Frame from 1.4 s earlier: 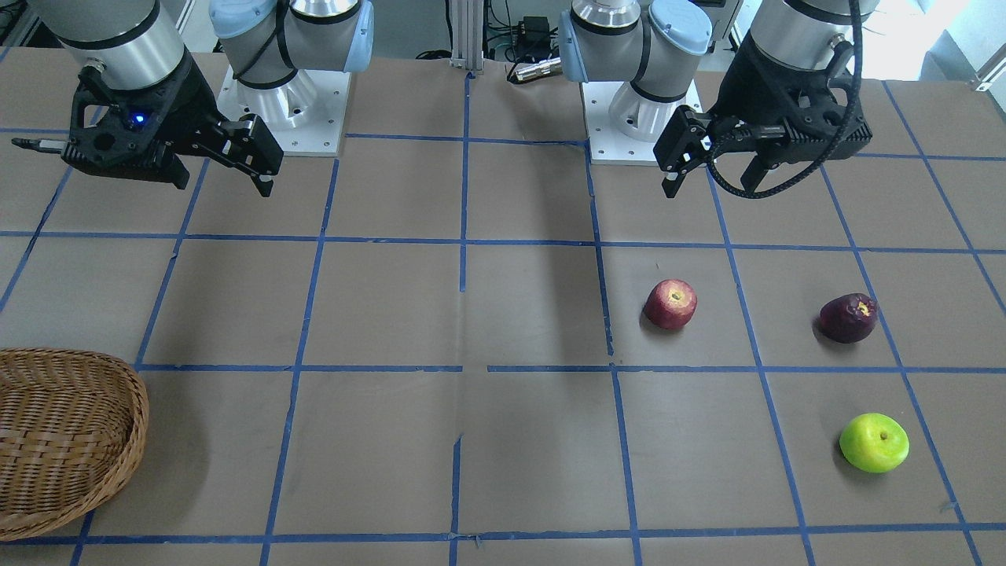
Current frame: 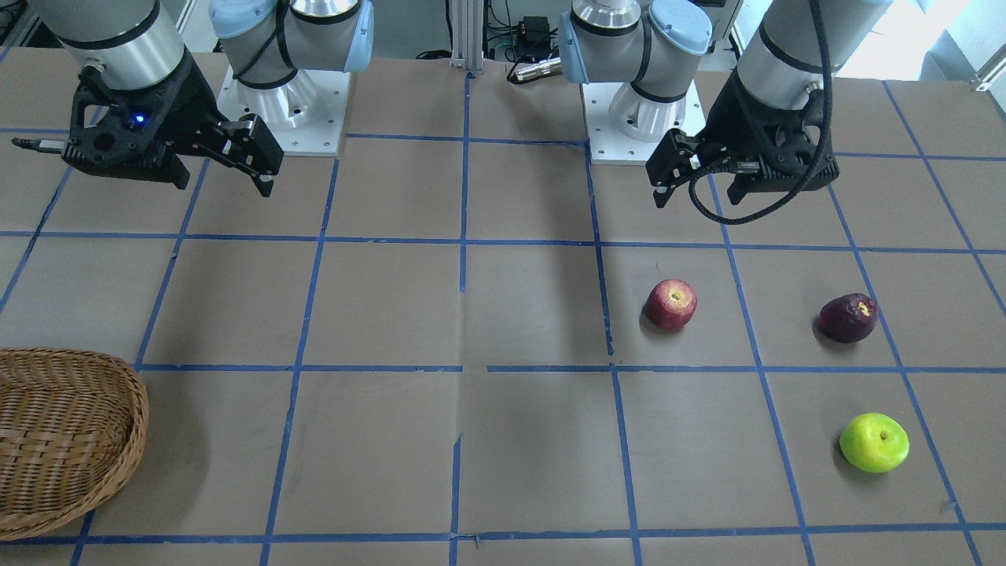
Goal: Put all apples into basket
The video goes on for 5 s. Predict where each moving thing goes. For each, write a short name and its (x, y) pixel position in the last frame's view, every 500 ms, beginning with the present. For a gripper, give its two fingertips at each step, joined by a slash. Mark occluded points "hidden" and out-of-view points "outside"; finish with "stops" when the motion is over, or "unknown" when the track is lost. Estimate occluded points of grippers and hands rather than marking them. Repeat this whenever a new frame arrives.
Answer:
red apple: (671, 303) (671, 303) (671, 303) (671, 303) (660, 314) (648, 324) (637, 335) (577, 350) (516, 366) (470, 377) (470, 377)
robot's left gripper: (729, 202)/(662, 205) (744, 253)/(691, 251) (698, 279)/(653, 272) (687, 299)/(644, 291) (691, 314)/(648, 306) (692, 320)/(655, 315) (637, 343)/(596, 343) (532, 360)/(487, 358) (503, 374)/(457, 372) (589, 396)/(534, 396) (797, 388)/(734, 384)
robot's right gripper: (266, 189)/(188, 182) (266, 188)/(188, 181) (266, 188)/(188, 181) (266, 188)/(188, 181) (266, 188)/(188, 181) (266, 189)/(188, 182) (266, 189)/(188, 182) (261, 190)/(183, 181) (264, 198)/(187, 190) (270, 223)/(194, 215) (361, 283)/(289, 279)

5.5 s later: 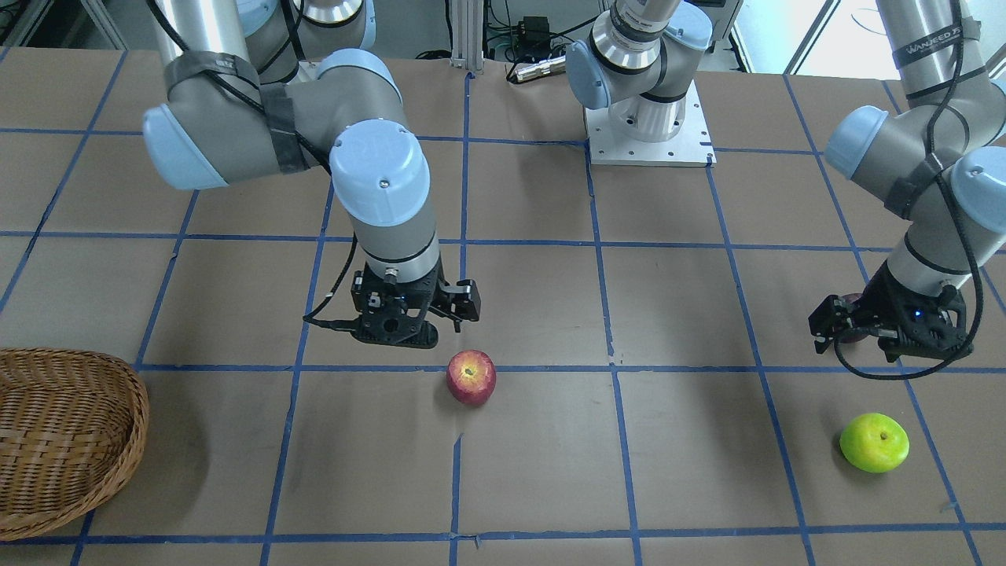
red apple: (470, 377) (470, 377) (470, 377) (464, 380) (452, 384) (441, 389) (310, 393) (149, 397) (0, 401) hidden hidden
dark purple apple: (847, 318) (847, 318) (847, 318) (847, 318) (847, 318) (847, 318) (793, 338) (725, 364) (660, 389) (628, 396) (596, 404)
robot's left gripper: (881, 361)/(816, 353) (928, 312)/(864, 307) (930, 298)/(872, 292) (906, 313)/(852, 305) (878, 326)/(828, 315) (868, 330)/(822, 318) (875, 330)/(835, 320) (815, 358)/(776, 356) (666, 391)/(625, 399) (602, 410)/(558, 420) (592, 412)/(550, 424)
robot's right gripper: (453, 324)/(389, 318) (507, 352)/(447, 345) (511, 362)/(453, 356) (498, 369)/(440, 362) (501, 380)/(446, 373) (481, 383)/(432, 375) (297, 419)/(241, 404) (76, 409)/(9, 400) outside outside outside

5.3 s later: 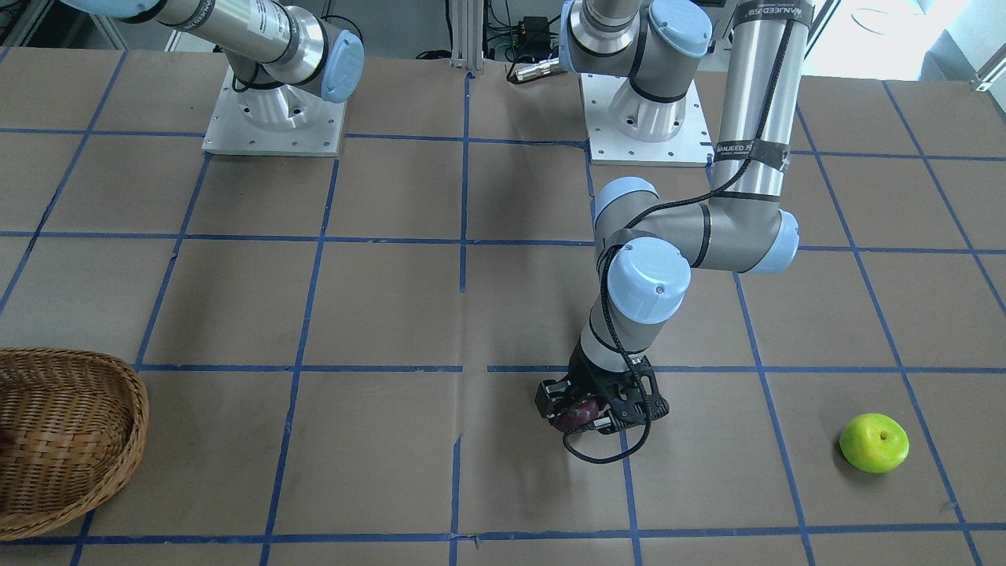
dark purple apple: (575, 409) (591, 404) (609, 391) (627, 376) (626, 386) (626, 397) stops
robot's left gripper: (597, 404)/(555, 417) (655, 373)/(601, 390) (779, 349)/(717, 359) (889, 339)/(827, 342) (953, 393)/(894, 384) (963, 452)/(906, 443) (972, 468)/(914, 459) (934, 473)/(878, 465) (907, 470)/(852, 463) (903, 456)/(849, 450) (895, 448)/(846, 444)
robot's right gripper: outside outside (170, 386)/(89, 386) (362, 373)/(291, 365) (491, 373)/(425, 362) (581, 353)/(519, 348) (608, 355)/(553, 333) (623, 372)/(580, 333) (637, 393)/(601, 348) (642, 395)/(608, 349) (652, 409)/(617, 361)

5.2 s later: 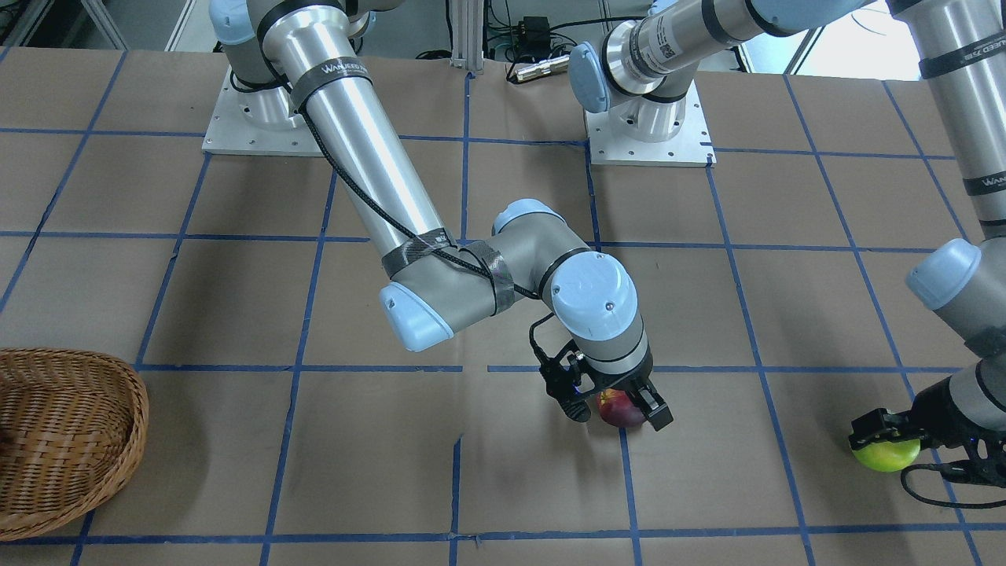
dark purple apple: (624, 402) (621, 404) (617, 406) (580, 408) (451, 412) (322, 415) (211, 420) (118, 426) (24, 433) (12, 440) (14, 442)
green apple: (886, 443) (886, 435) (885, 427) (866, 420) (793, 413) (721, 407) (673, 402) (646, 398) (620, 394) stops
robot's left gripper: (901, 448)/(852, 444) (902, 436)/(852, 431) (901, 430)/(850, 424) (901, 427)/(850, 422) (883, 428)/(832, 423) (764, 418)/(713, 419) (670, 398)/(619, 403) (642, 397)/(594, 404) (644, 382)/(591, 389) (715, 368)/(655, 375) (825, 332)/(757, 333)
robot's right gripper: (653, 413)/(618, 365) (647, 416)/(614, 368) (641, 414)/(613, 375) (615, 413)/(587, 372) (520, 404)/(485, 365) (376, 415)/(330, 382) (172, 419)/(110, 398) (29, 410)/outside (4, 429)/outside (13, 428)/outside (36, 403)/outside

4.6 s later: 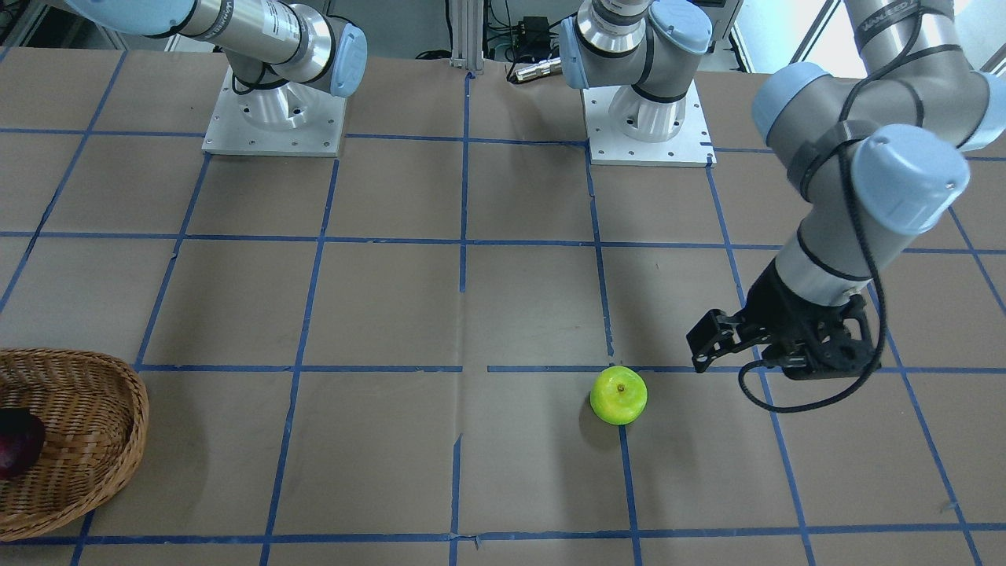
green apple: (618, 395) (618, 395) (618, 395) (618, 395) (618, 395) (618, 395) (617, 395) (616, 399) (614, 402) (585, 405) (472, 411)
robot's left gripper: (752, 364)/(690, 368) (851, 311)/(783, 311) (830, 271)/(766, 278) (822, 238)/(749, 245) (846, 229)/(774, 239) (848, 232)/(778, 243) (853, 233)/(786, 245) (853, 239)/(787, 253) (858, 227)/(790, 239) (859, 226)/(792, 238) (845, 232)/(779, 243)
robot's right gripper: (16, 423)/outside (67, 399)/outside (266, 404)/(190, 401) (436, 395)/(368, 378) (547, 405)/(487, 379) (613, 393)/(558, 363) (634, 393)/(581, 362) (645, 406)/(593, 374) (644, 408)/(594, 377) (628, 415)/(582, 386) (532, 419)/(482, 385)

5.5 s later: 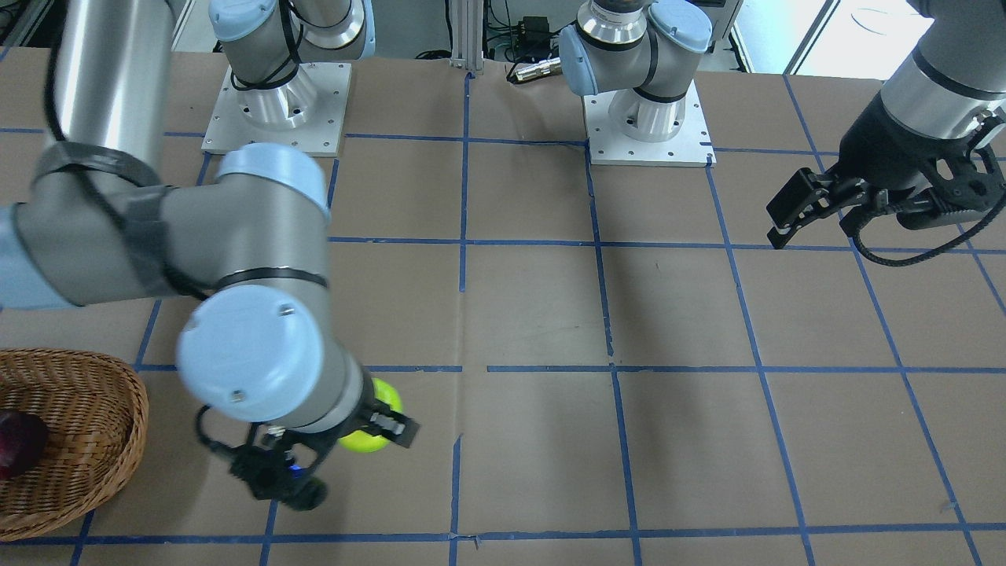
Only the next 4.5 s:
green apple: (366, 417) (162, 434) (53, 419) (46, 422) (61, 431) (71, 435) stops
robot's left gripper: (839, 234)/(774, 244) (742, 242)/(672, 243) (685, 217)/(611, 215) (693, 200)/(619, 200) (706, 196)/(630, 198) (713, 198)/(637, 200) (714, 200)/(638, 203) (713, 204)/(638, 207) (700, 209)/(627, 209) (731, 206)/(659, 207)
robot's right gripper: (367, 430)/(309, 403) (134, 438)/(68, 425) (58, 419)/outside (68, 422)/(8, 417) (66, 438)/(1, 433) (81, 421)/(0, 419) (235, 359)/(148, 358) (294, 265)/(216, 262) (277, 219)/(202, 213) (278, 192)/(202, 187)

